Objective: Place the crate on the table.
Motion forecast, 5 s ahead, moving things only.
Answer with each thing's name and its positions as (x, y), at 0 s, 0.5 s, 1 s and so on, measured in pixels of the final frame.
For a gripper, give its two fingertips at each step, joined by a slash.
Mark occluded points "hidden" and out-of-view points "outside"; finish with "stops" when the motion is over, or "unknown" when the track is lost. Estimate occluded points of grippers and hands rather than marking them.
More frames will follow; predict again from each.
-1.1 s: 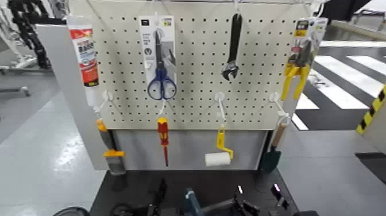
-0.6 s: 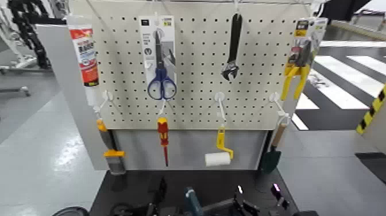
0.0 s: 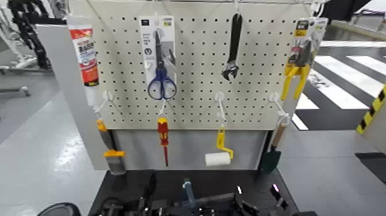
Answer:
blue-gray crate with handle: (194, 215) (188, 215) (186, 213) (185, 211) (185, 209) stops
robot's left gripper: outside (208, 207)/(208, 206) (204, 199)/(204, 198) (204, 187)/(204, 187) (204, 182)/(204, 181) (202, 180)/(202, 179) (204, 183)/(204, 183) (203, 184)/(203, 174) (194, 187)/(195, 168) (173, 180)/(179, 166) (130, 177)/(152, 171)

